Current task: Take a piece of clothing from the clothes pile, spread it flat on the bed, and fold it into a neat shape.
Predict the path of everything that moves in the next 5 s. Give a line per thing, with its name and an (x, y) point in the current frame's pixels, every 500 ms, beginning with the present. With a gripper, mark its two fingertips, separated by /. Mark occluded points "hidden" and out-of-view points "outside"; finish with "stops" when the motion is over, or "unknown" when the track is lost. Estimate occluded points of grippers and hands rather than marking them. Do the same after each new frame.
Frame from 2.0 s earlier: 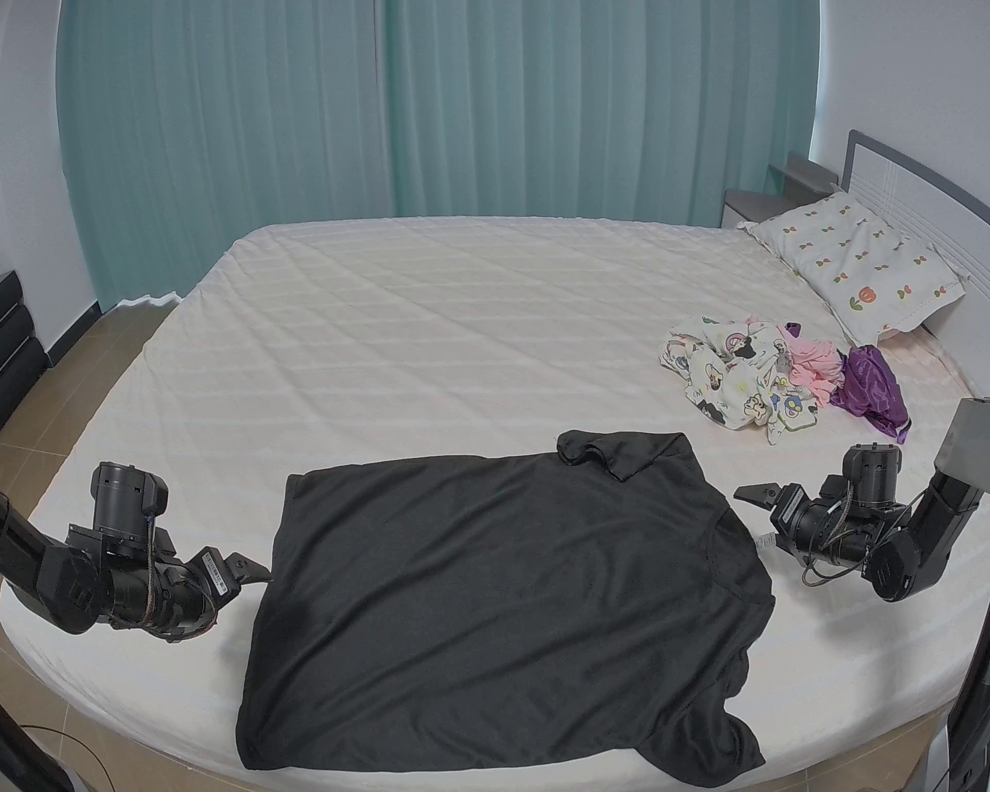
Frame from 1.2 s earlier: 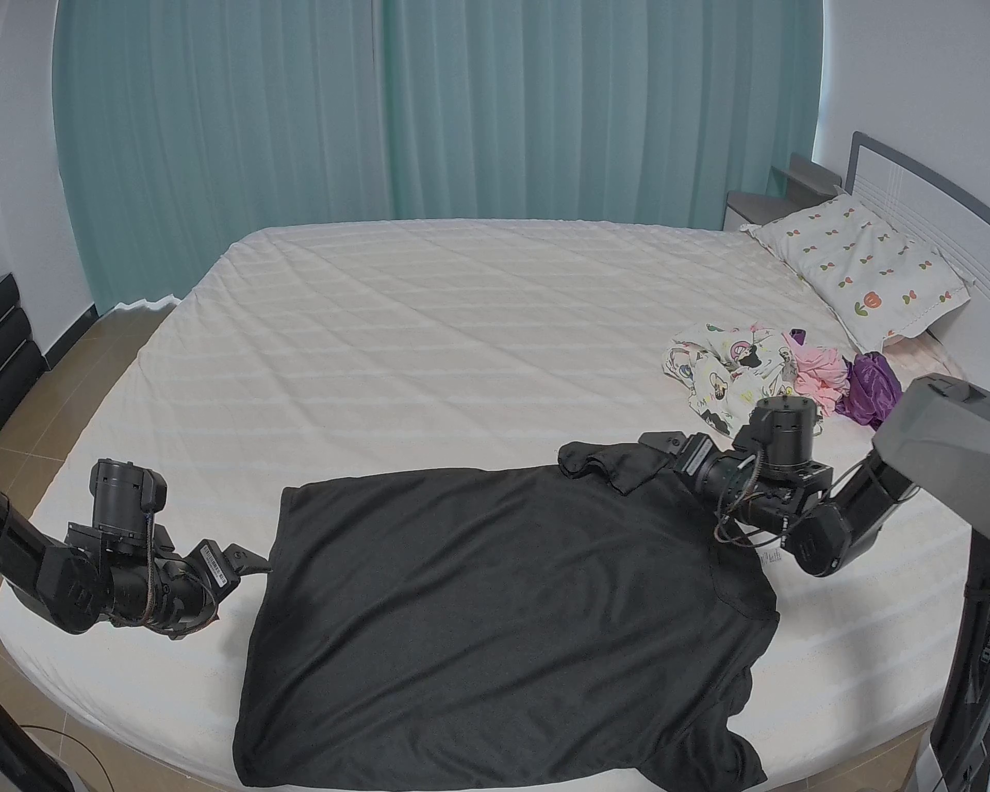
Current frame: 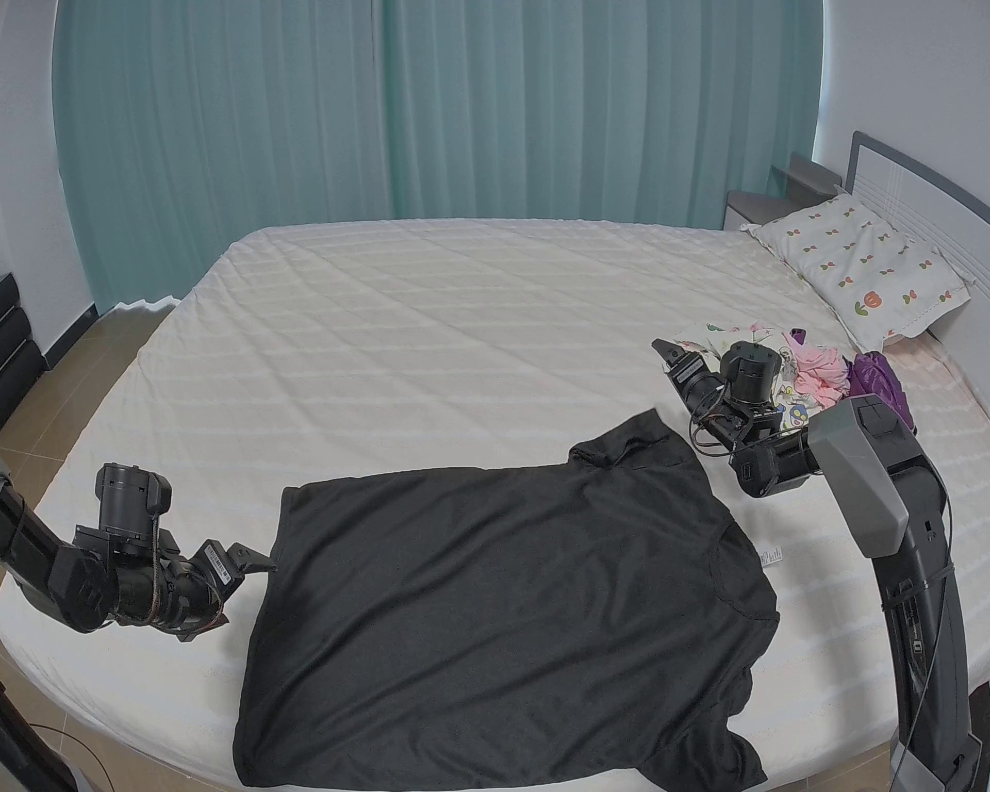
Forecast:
robot's left gripper: (227, 618)/(273, 567) (230, 619)/(274, 568) (230, 616)/(274, 564) (231, 621)/(274, 569) (231, 621)/(274, 569) (230, 626)/(274, 574) (230, 626)/(274, 574) (229, 580)/(272, 525) (251, 486)/(296, 441) (278, 500)/(325, 462) (290, 474)/(292, 472)
robot's right gripper: (659, 340)/(685, 384) (676, 365)/(702, 409) (602, 374)/(635, 419) (596, 399)/(633, 443) (584, 398)/(621, 441) (616, 326)/(644, 372) (623, 342)/(655, 385) (645, 389)/(684, 429) (670, 410)/(711, 447) (679, 413)/(719, 450) (670, 414)/(711, 448)

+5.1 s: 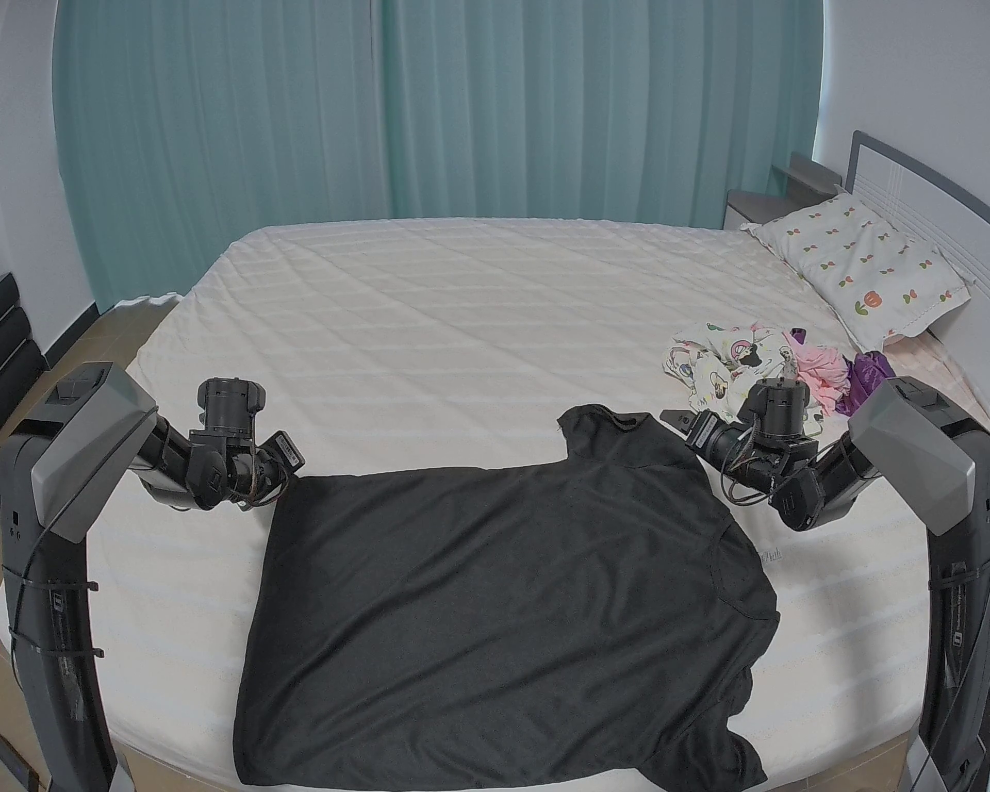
black T-shirt: (514, 616) (510, 614) (507, 605) (505, 598) (503, 592) (504, 594) (505, 581) (507, 546) (507, 523) stops
robot's left gripper: (288, 471)/(291, 469) (284, 460)/(286, 458) (271, 437)/(273, 435) (264, 424)/(266, 422) (275, 421)/(277, 419) (264, 455)/(305, 412) (241, 497)/(284, 449) (218, 594)/(261, 541) (235, 619)/(273, 564) (248, 630)/(285, 576) (251, 628)/(287, 575)
robot's right gripper: (666, 410)/(707, 443) (659, 421)/(696, 449) (692, 407)/(694, 408) (703, 381)/(705, 383) (702, 385)/(704, 387) (679, 392)/(715, 428) (705, 434)/(744, 474) (725, 507)/(762, 550) (721, 551)/(760, 591) (713, 569)/(753, 606) (724, 592)/(730, 597)

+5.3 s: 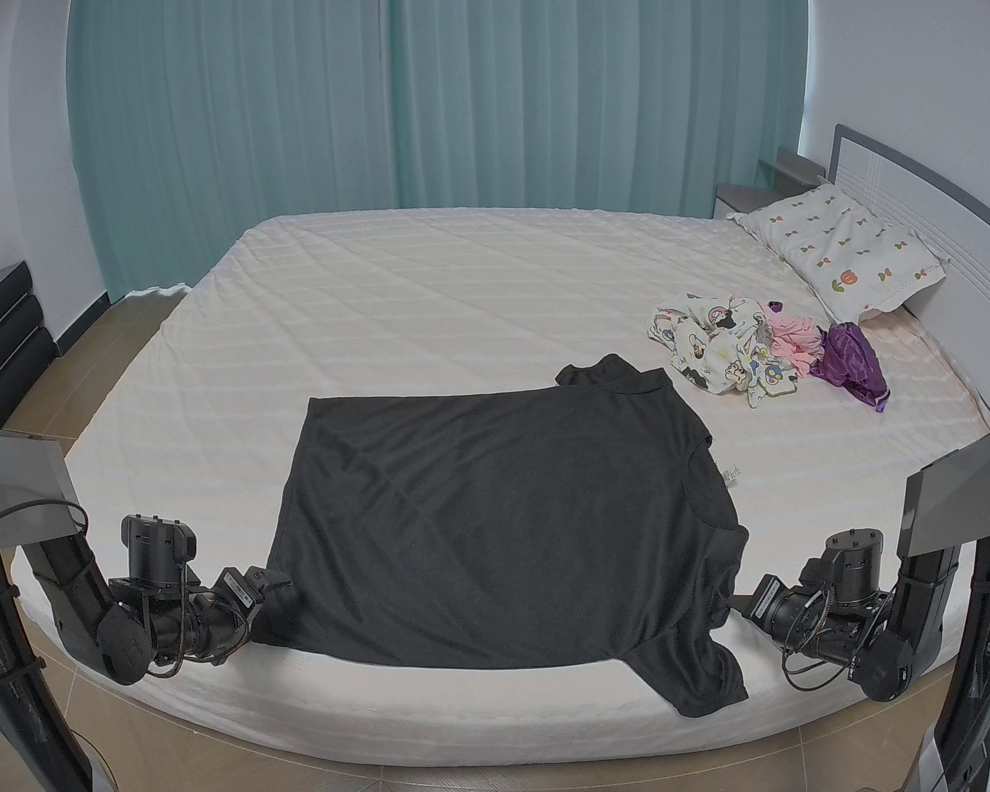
robot's left gripper: (252, 633)/(288, 581) (251, 635)/(287, 583) (251, 638)/(288, 586) (251, 638)/(288, 585) (267, 639)/(304, 592) (272, 609)/(274, 606) (268, 603)/(270, 600) (268, 602)/(270, 598) (254, 586)/(257, 583) (250, 606)/(253, 603) (248, 649)/(251, 647)
robot's right gripper: (731, 595)/(733, 597) (770, 577)/(772, 579) (783, 550)/(785, 552) (759, 557)/(793, 585) (738, 602)/(776, 624) (715, 651)/(761, 662) (692, 684)/(741, 689) (724, 693)/(727, 694) (752, 681)/(754, 682) (760, 685)/(763, 685) (770, 699)/(772, 699)

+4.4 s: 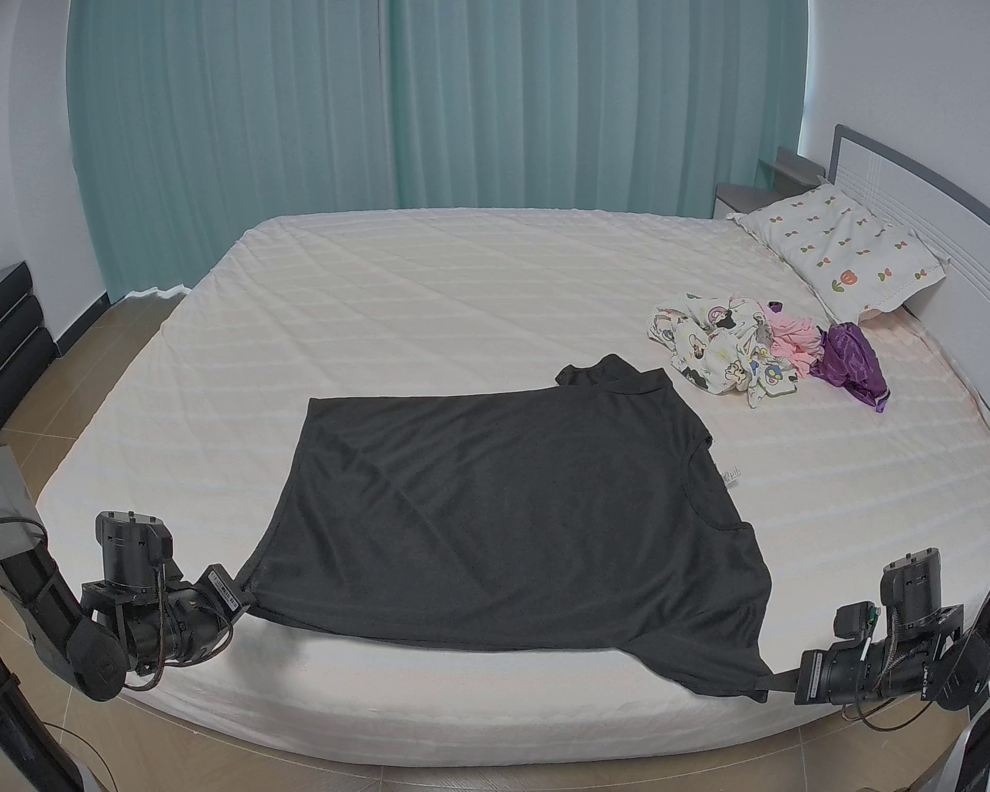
black T-shirt: (515, 520) (515, 531) (517, 541) (512, 520) (509, 502) stops
robot's left gripper: (250, 601)/(253, 598) (249, 638)/(252, 636) (239, 673)/(242, 671) (237, 626)/(240, 624) (231, 545)/(234, 542) (233, 536)/(235, 532) (253, 519)/(256, 515) (265, 493)/(267, 489) (282, 492)/(284, 488) (272, 523)/(302, 469) (243, 539)/(274, 479)
robot's right gripper: (759, 678)/(761, 678) (769, 698)/(772, 698) (779, 702)/(781, 701) (785, 621)/(787, 620) (774, 506)/(776, 507) (780, 491)/(782, 492) (768, 463)/(770, 464) (747, 452)/(749, 453) (724, 455)/(726, 456) (712, 473)/(714, 475) (714, 508)/(759, 538)

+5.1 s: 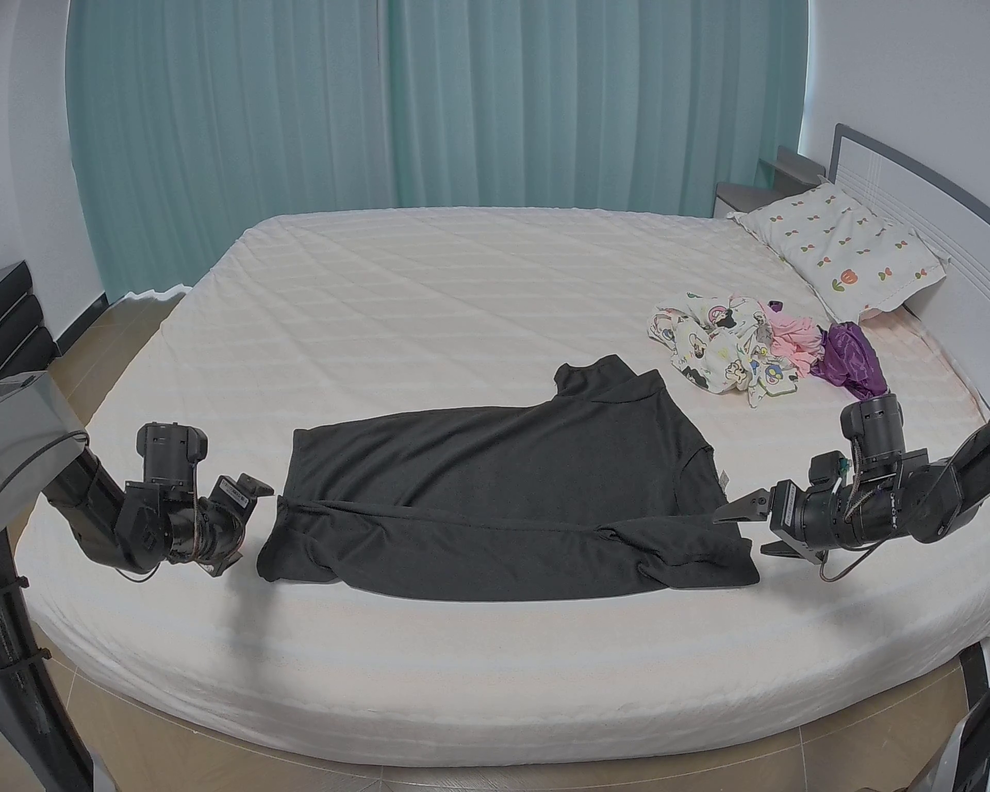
black T-shirt: (510, 495) (513, 495) (537, 495) (545, 509) (518, 553) (510, 574) stops
robot's left gripper: (241, 551)/(272, 491) (241, 582)/(270, 518) (243, 584)/(268, 519) (244, 578)/(272, 515) (244, 555)/(279, 497) (232, 560)/(279, 515) (237, 570)/(287, 545) (235, 579)/(280, 563) (255, 585)/(274, 579) (253, 582)/(256, 581) (242, 556)/(244, 554)
robot's right gripper: (717, 512)/(763, 543) (737, 503)/(771, 549) (732, 529)/(767, 574) (732, 529)/(767, 573) (733, 529)/(768, 572) (734, 528)/(768, 570) (732, 533)/(766, 576) (728, 538)/(764, 580) (727, 541)/(762, 583) (727, 524)/(763, 562) (698, 549)/(742, 571)

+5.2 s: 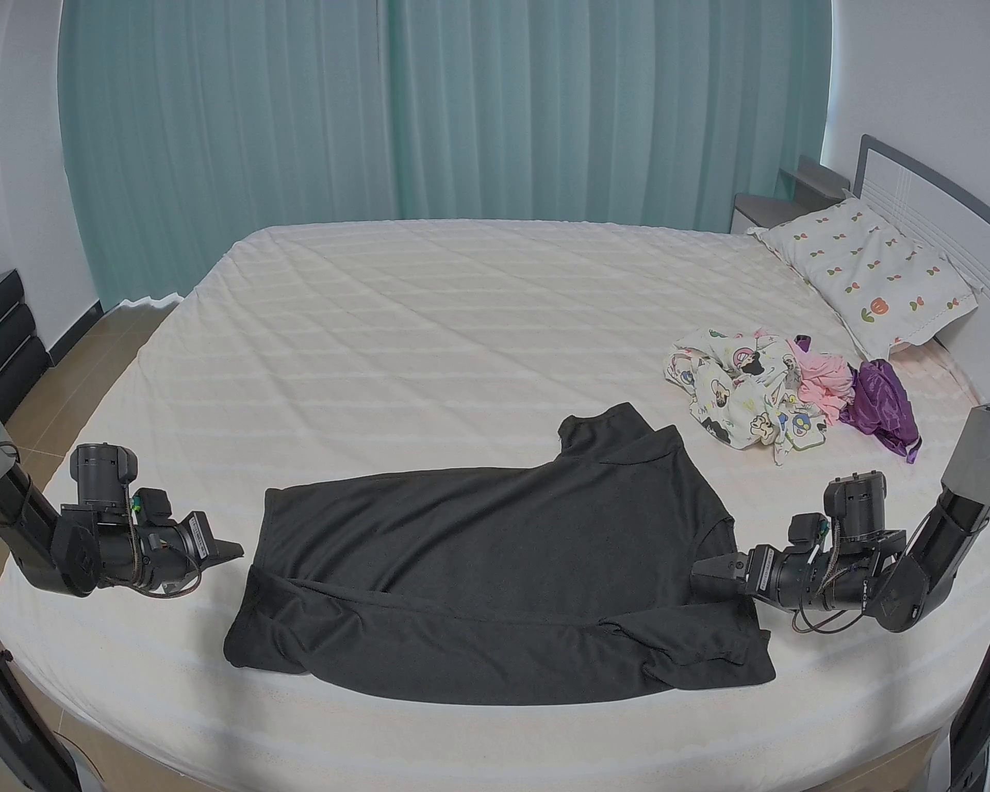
robot's left gripper: (240, 552)/(242, 550) (234, 572)/(277, 546) (260, 579)/(279, 571) (256, 570)/(259, 569) (234, 563)/(236, 562) (227, 554)/(230, 552) (227, 556)/(230, 555) (227, 557)/(230, 555) (226, 564)/(229, 562) (212, 575)/(214, 574) (218, 571)/(221, 569)
robot's right gripper: (697, 562)/(741, 583) (705, 585)/(750, 602) (712, 592)/(756, 605) (708, 581)/(752, 595) (697, 583)/(741, 596) (692, 598)/(738, 602) (695, 588)/(740, 590) (703, 607)/(722, 609) (725, 572)/(727, 573) (738, 559)/(740, 560) (740, 559)/(742, 560)

